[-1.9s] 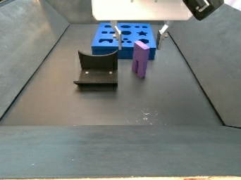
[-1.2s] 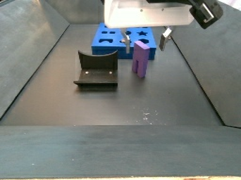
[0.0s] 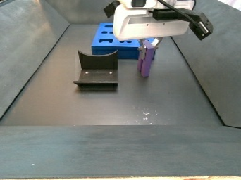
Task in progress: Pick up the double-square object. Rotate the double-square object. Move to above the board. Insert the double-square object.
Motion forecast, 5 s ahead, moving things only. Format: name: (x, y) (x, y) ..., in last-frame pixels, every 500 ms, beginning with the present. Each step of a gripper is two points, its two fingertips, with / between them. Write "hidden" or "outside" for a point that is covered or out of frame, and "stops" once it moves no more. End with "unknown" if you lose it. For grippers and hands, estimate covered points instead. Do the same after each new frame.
purple double-square block: (146, 58) (147, 58) (152, 48) (156, 37) (162, 24) (166, 12) (169, 5) (170, 5) (170, 5) (171, 5) (172, 5)
gripper: (141, 58)/(152, 56) (142, 58)/(152, 56) (143, 51)/(153, 49) (150, 38)/(161, 36) (158, 19)/(170, 18) outside outside outside/(179, 0) outside/(179, 1) outside/(178, 1) outside/(176, 1)

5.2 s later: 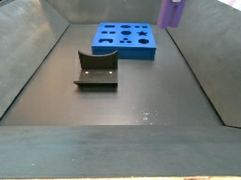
purple double-square block: (172, 5) (171, 15) (170, 25) (168, 36) (165, 50) (162, 60) stops
gripper: outside/(176, 1) outside/(174, 2) (166, 16)/(170, 21) (163, 34)/(166, 40) (160, 47)/(163, 53) (156, 53)/(162, 64) (157, 43)/(164, 56) (159, 30)/(170, 43) (155, 31)/(174, 43) (152, 32)/(178, 41) (150, 33)/(179, 40)

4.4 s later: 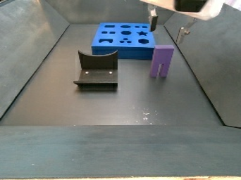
purple double-square block: (162, 60) (162, 60) (162, 60) (162, 60) (162, 60) (161, 60) (164, 54) (169, 39) (173, 17) (166, 0) (154, 0)
gripper: (152, 31)/(177, 42) (150, 33)/(179, 40) (149, 35)/(179, 38) (150, 37)/(179, 38) (148, 50)/(175, 51) (154, 59)/(166, 59) (156, 52)/(170, 53) (161, 35)/(176, 37) (165, 13)/(183, 14) outside outside

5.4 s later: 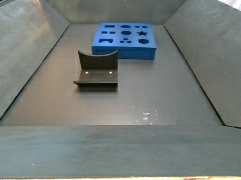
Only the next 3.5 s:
purple double-square block: hidden hidden hidden hidden (116, 2) (110, 10) (108, 17) (109, 24)
gripper: outside outside outside outside outside (104, 7)/(114, 8) (103, 17)/(113, 18) (104, 23)/(114, 24)

